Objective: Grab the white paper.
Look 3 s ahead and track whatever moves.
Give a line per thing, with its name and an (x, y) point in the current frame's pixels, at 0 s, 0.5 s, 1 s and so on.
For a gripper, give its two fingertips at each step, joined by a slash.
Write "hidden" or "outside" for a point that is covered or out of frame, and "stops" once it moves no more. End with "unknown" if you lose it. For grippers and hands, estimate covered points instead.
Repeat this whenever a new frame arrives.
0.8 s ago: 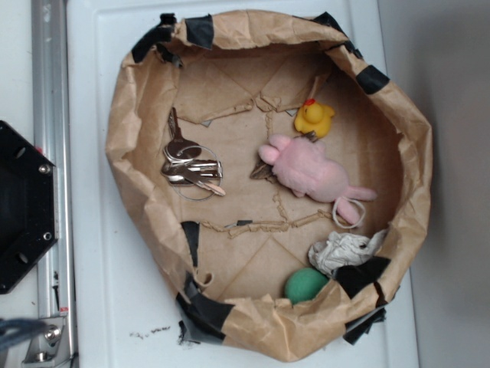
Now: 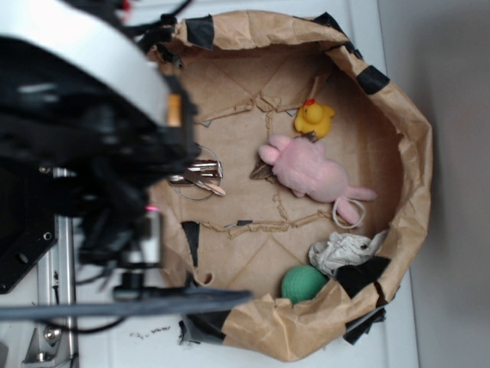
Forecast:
crumpled white paper: (345, 253) hidden hidden hidden hidden hidden (329, 238)
green ball: (303, 287) (304, 289) (306, 292) (307, 294) (297, 293) (287, 293) (275, 295)
black robot gripper: (149, 123)/(138, 188) (210, 151)/(198, 215) (271, 180)/(257, 243) (332, 209)/(317, 270) (345, 222)/(329, 279) (343, 234)/(332, 272) (324, 229)/(319, 252)

